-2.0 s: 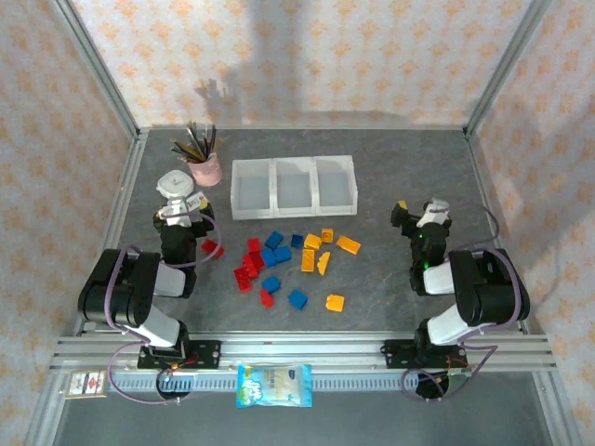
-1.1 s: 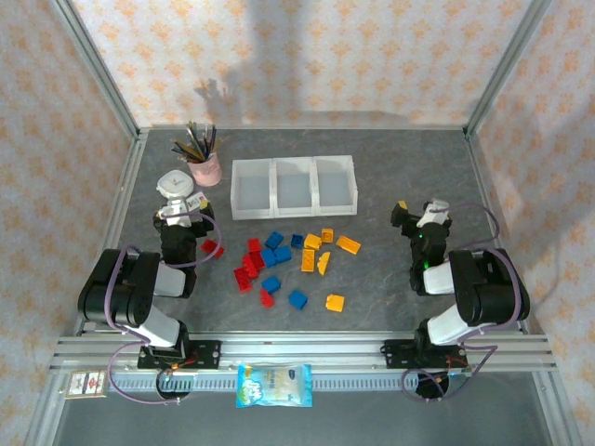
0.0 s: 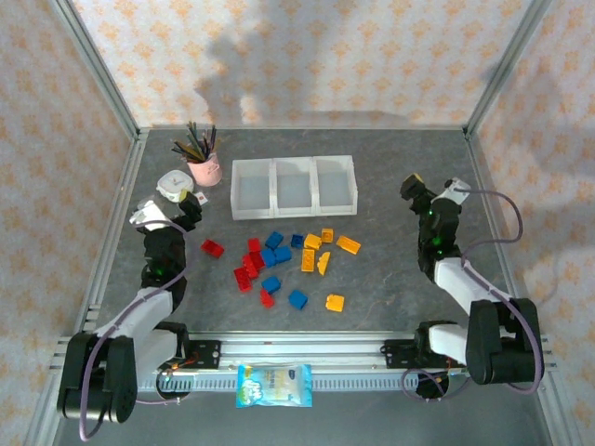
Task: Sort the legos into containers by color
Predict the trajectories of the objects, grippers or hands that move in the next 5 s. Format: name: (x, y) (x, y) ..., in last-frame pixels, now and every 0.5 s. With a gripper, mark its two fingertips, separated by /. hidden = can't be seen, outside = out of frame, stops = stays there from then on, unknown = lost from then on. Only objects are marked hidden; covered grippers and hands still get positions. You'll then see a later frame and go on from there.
robot's left gripper: (152, 206)/(183, 191) (162, 215)/(186, 196) (210, 228)/(237, 217) (236, 241)/(265, 237) (242, 242)/(264, 242) (246, 241)/(260, 240) (248, 238)/(258, 238) (243, 207)/(253, 206) (249, 174)/(259, 172) (253, 169)/(267, 167) (239, 179)/(256, 175)
robot's right gripper: (416, 177)/(443, 193) (387, 190)/(412, 205) (338, 207)/(366, 213) (304, 235)/(333, 234) (299, 236)/(328, 235) (299, 235)/(328, 234) (298, 234)/(327, 233) (292, 213)/(322, 212) (299, 203)/(330, 203) (301, 200)/(331, 201) (292, 210)/(323, 207)

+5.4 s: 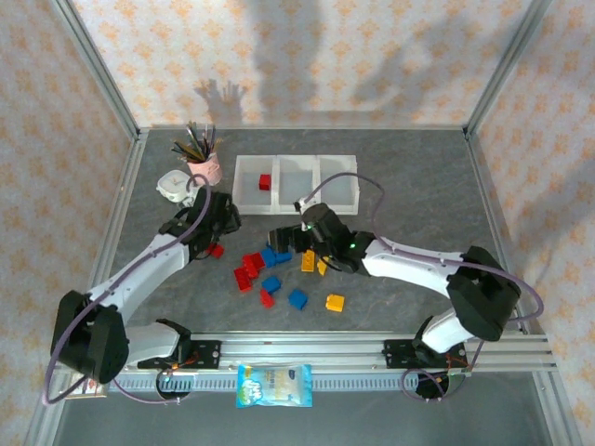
rounded red brick: (212, 248) hidden hidden hidden hidden hidden hidden hidden hidden hidden (254, 179)
robot's left gripper: (212, 220)/(231, 214) (201, 256)/(223, 244) (209, 251)/(227, 240) (211, 247)/(225, 239) (211, 238)/(220, 233) (225, 203)/(235, 200) (248, 177)/(257, 175) (252, 178)/(262, 177) (251, 179)/(266, 177) (237, 179)/(253, 176) (236, 237)/(254, 235)
robot's right gripper: (274, 234)/(304, 226) (265, 244)/(293, 235) (264, 238)/(293, 230) (265, 237)/(295, 229) (269, 228)/(298, 222) (279, 208)/(308, 207) (288, 199)/(318, 200) (289, 198)/(319, 199) (289, 198)/(319, 199) (285, 203)/(314, 202) (273, 236)/(302, 230)

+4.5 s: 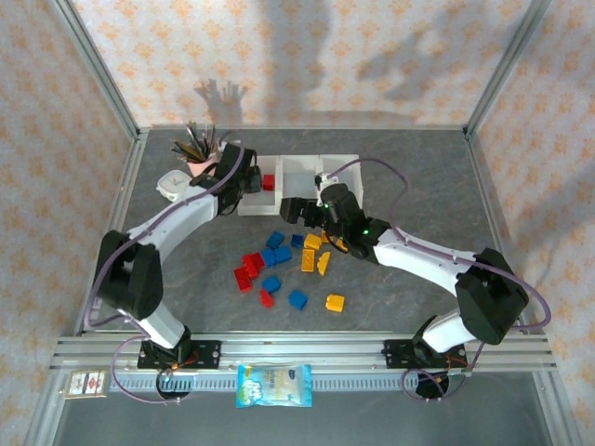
long red brick: (250, 267) (250, 267) (250, 267) (250, 267) (248, 267) (244, 262) (239, 255) (236, 253) (235, 254) hidden hidden
square red brick: (257, 260) (257, 260) (257, 260) (256, 260) (255, 258) (251, 251) hidden (257, 237) stops
robot's left gripper: (237, 178)/(253, 175) (236, 237)/(254, 234) (237, 252)/(253, 250) (237, 258)/(249, 256) (240, 257)/(248, 255) (240, 253)/(246, 252) (231, 241)/(238, 240) (224, 239)/(241, 237) (227, 249)/(241, 247) (229, 244)/(236, 243) (248, 184)/(255, 183)
robot's right gripper: (285, 202)/(314, 202) (273, 235)/(302, 230) (275, 245)/(304, 239) (276, 244)/(306, 239) (277, 243)/(306, 238) (277, 242)/(307, 237) (277, 242)/(307, 237) (277, 242)/(307, 237) (277, 242)/(307, 237) (279, 240)/(309, 236) (292, 210)/(321, 211)

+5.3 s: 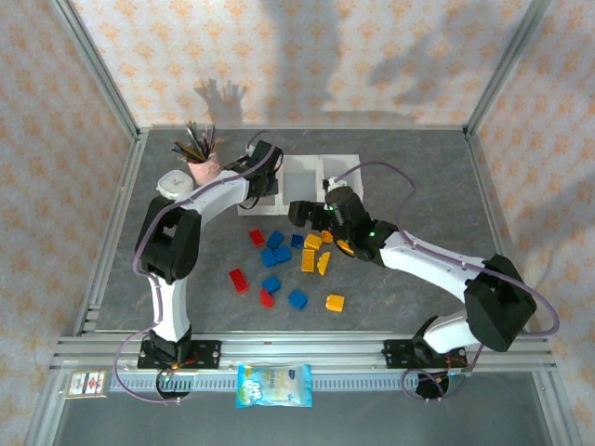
square red brick: (257, 237) (257, 237) (257, 237) (257, 237) hidden hidden hidden hidden hidden hidden (252, 197)
robot's left gripper: (257, 184)/(264, 183) (252, 188)/(265, 188) (240, 204)/(256, 202) (237, 237)/(256, 232) (246, 239)/(263, 233) (249, 239)/(259, 235) (245, 234)/(254, 231) (241, 196)/(250, 194) (247, 187)/(257, 187) (240, 179)/(256, 177) (226, 224)/(244, 221)
robot's right gripper: (294, 207)/(324, 208) (292, 202)/(322, 203) (289, 212)/(319, 211) (286, 234)/(316, 231) (288, 233)/(317, 230) (287, 232)/(317, 229) (286, 231)/(316, 227) (288, 221)/(317, 220) (287, 219)/(315, 218) (284, 216)/(313, 215) (276, 237)/(305, 231)

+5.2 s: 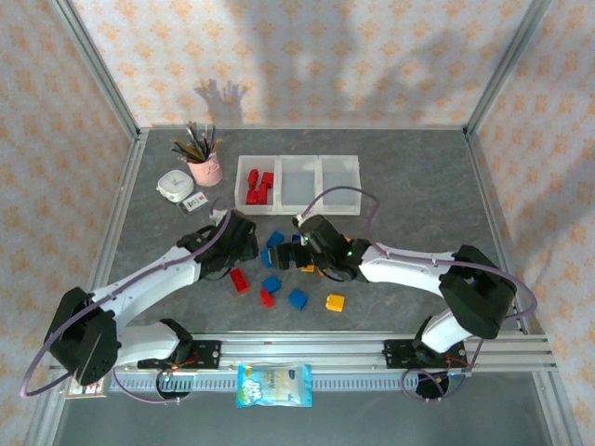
long red brick: (239, 281) (239, 281) (239, 281) (241, 269) hidden hidden hidden (262, 176) stops
robot's left gripper: (230, 247)/(249, 244) (224, 277)/(245, 270) (233, 279)/(246, 275) (233, 266)/(244, 263) (249, 189)/(260, 187) (253, 172)/(264, 171) (246, 171)/(263, 170) (245, 205)/(265, 204) (251, 265)/(273, 261) (256, 295)/(276, 290) (259, 296)/(272, 293)
robot's right gripper: (274, 253)/(303, 245) (274, 264)/(302, 255) (274, 263)/(302, 255) (276, 253)/(304, 246) (299, 209)/(328, 211) (307, 203)/(336, 208) (305, 204)/(333, 208) (297, 221)/(325, 219) (294, 261)/(321, 254) stops

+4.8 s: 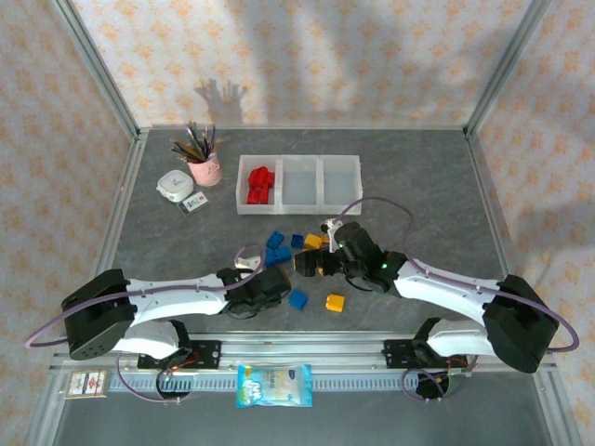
blue brick: hidden hidden (270, 282) (270, 282) (270, 282) (270, 282) (270, 282) hidden hidden hidden (276, 241)
robot's left gripper: (257, 297)/(273, 293) (261, 297)/(269, 294) (256, 290)/(263, 288) (239, 210)/(245, 208) (255, 175)/(262, 174) (245, 175)/(259, 174) (218, 213)/(239, 209) (203, 242)/(233, 230) (201, 249)/(231, 234) (201, 251)/(231, 236) (212, 234)/(241, 220)
robot's right gripper: (297, 260)/(323, 253) (297, 260)/(323, 254) (293, 253)/(319, 248) (300, 221)/(327, 224) (299, 213)/(327, 216) (288, 219)/(318, 216) (273, 264)/(301, 251) (261, 282)/(285, 267) (263, 285)/(280, 274) (265, 281)/(276, 274) (286, 216)/(300, 213)

